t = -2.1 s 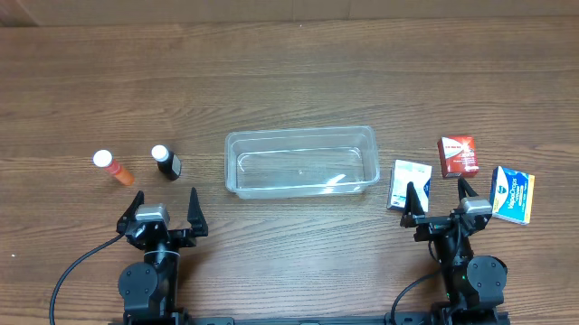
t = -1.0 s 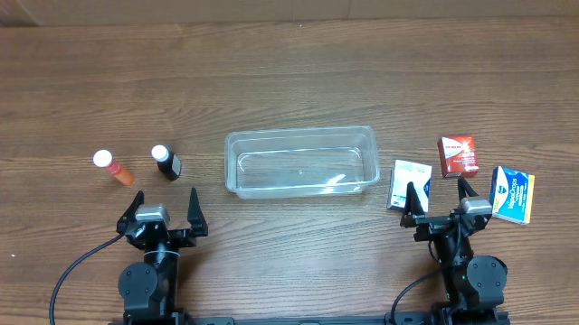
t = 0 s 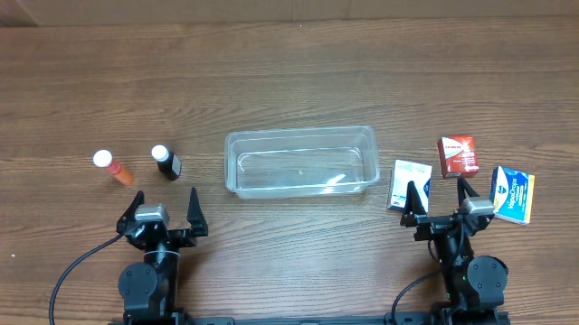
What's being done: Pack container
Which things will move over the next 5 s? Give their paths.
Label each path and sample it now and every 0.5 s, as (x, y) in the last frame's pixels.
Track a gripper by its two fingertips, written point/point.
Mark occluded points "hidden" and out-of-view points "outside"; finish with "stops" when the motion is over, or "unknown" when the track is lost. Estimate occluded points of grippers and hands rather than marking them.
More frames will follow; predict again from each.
dark bottle with white cap: (166, 162) (166, 162) (166, 162) (166, 162) (166, 162) (166, 162) (166, 162) (166, 162) (183, 149) (226, 129) (249, 149)
robot's left gripper: (144, 194)/(192, 191) (119, 186)/(175, 180) (116, 179)/(173, 169) (119, 152)/(173, 147) (142, 153)/(188, 152) (153, 159)/(185, 158) (156, 163)/(179, 163) (156, 159)/(171, 159) (162, 158)/(174, 158) (218, 126)/(231, 127) (239, 143)/(251, 144)
robot's right gripper: (412, 184)/(458, 181) (414, 178)/(460, 178) (412, 168)/(461, 175) (423, 152)/(471, 164) (423, 153)/(470, 165) stops

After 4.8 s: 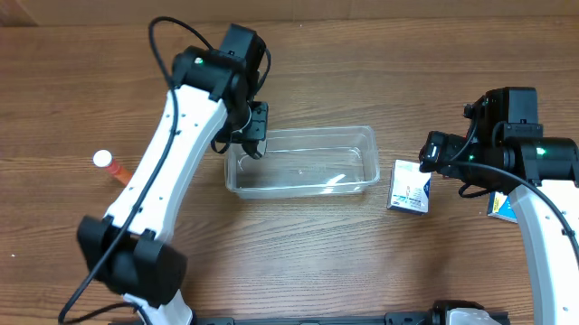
dark bottle with white cap: (252, 144) (245, 157) stops
orange tube with white cap: (114, 168) (114, 168) (114, 168) hidden hidden hidden (114, 168) (161, 159) (209, 151) (228, 168) (237, 176)
robot's left gripper: (240, 139)/(252, 139) (237, 149)/(249, 150) (232, 153)/(255, 155) (161, 131)/(217, 129) (68, 173)/(115, 147) (94, 177)/(131, 158) (105, 170)/(121, 162) (112, 172)/(122, 168) (194, 155)/(206, 154) (227, 169)/(238, 169) (229, 175)/(240, 175)

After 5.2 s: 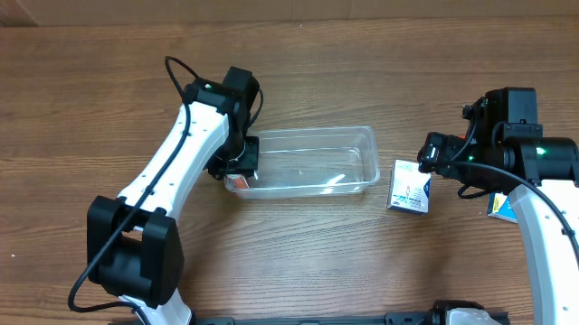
white box: (410, 187) (410, 187) (410, 187) (410, 187) (410, 187) (410, 187) (410, 187) (411, 182) (409, 157) (380, 132) (360, 145)
robot's left gripper: (228, 176)/(246, 176) (226, 176)/(250, 177) (197, 126)/(250, 130) (108, 149)/(162, 130) (124, 163)/(175, 146) stops
robot's right gripper: (421, 159)/(467, 170) (421, 159)/(467, 170) (421, 160)/(468, 172) (414, 154)/(458, 167) (393, 170)/(435, 178) (390, 186)/(430, 194) (392, 190)/(426, 197) (395, 191)/(424, 197) (404, 154)/(436, 161) (356, 137)/(393, 132) (343, 151)/(376, 147)

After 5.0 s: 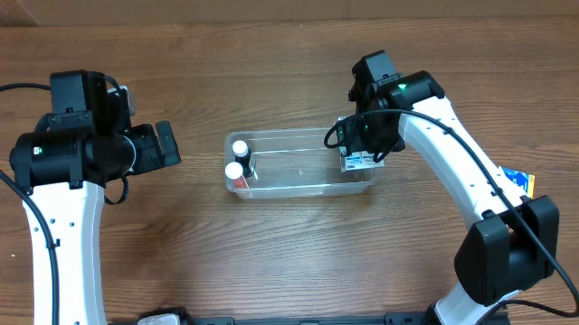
orange tube with white cap: (237, 177) (238, 177) (239, 177) (241, 177) (248, 177) stops
white box: (360, 144) (357, 149) (354, 155) (344, 160) (350, 164) stops
blue and yellow VapoDrops box: (511, 195) (511, 195) (511, 195) (511, 195) (511, 195) (511, 195) (511, 195) (511, 195) (510, 196) (505, 194) (515, 176)
clear plastic container: (302, 162) (302, 162) (303, 162) (305, 162) (313, 162) stops
robot's right gripper: (343, 151)/(377, 146) (339, 161)/(373, 157) (337, 157)/(371, 153) (332, 156)/(374, 152) (407, 90)/(459, 97) (524, 149)/(566, 183) (495, 187)/(531, 221) (504, 169)/(545, 192) (492, 180)/(531, 199) (488, 187)/(516, 202) (487, 187)/(514, 202)

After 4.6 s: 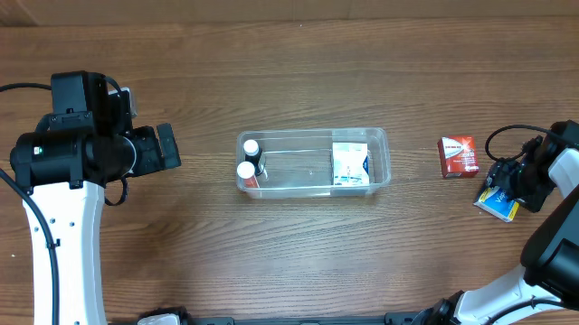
blue and yellow VapoDrops box: (503, 193) (520, 169) (437, 148) (330, 142) (315, 160) (314, 164) stops
robot's right gripper: (488, 186)/(515, 201) (494, 179)/(521, 196) (437, 112)/(473, 119) (303, 138)/(338, 136) (298, 156)/(334, 156) (300, 161)/(336, 161) (302, 169)/(345, 169) (345, 88)/(397, 93) (457, 125)/(501, 134) (436, 151)/(476, 159) (436, 157)/(471, 163)

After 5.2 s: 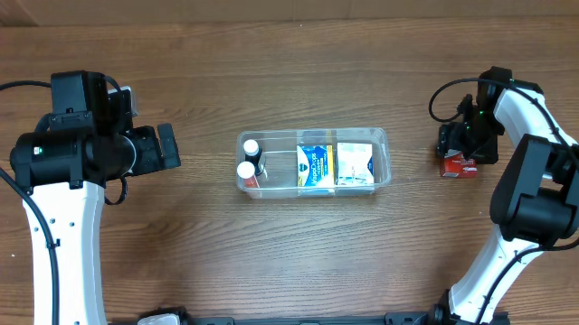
red box: (458, 157) (458, 157) (399, 144) (349, 141) (312, 156) (283, 168) stops
robot's left gripper: (124, 162)/(176, 149) (124, 162)/(176, 149) (124, 162)/(176, 149) (124, 162)/(176, 149) (124, 162)/(176, 149) (124, 162)/(176, 149) (124, 162)/(176, 149) (167, 118)/(219, 120) (147, 138)/(204, 141) (142, 229)/(198, 231) (143, 237)/(198, 239)
robot's right gripper: (439, 158)/(470, 163) (442, 158)/(467, 163) (439, 125)/(467, 131) (290, 146)/(320, 142) (271, 164)/(298, 162) (265, 166)/(300, 165) (285, 155)/(325, 151) (431, 63)/(478, 87) (450, 112)/(500, 137) (441, 196)/(486, 221) (440, 193)/(486, 216)

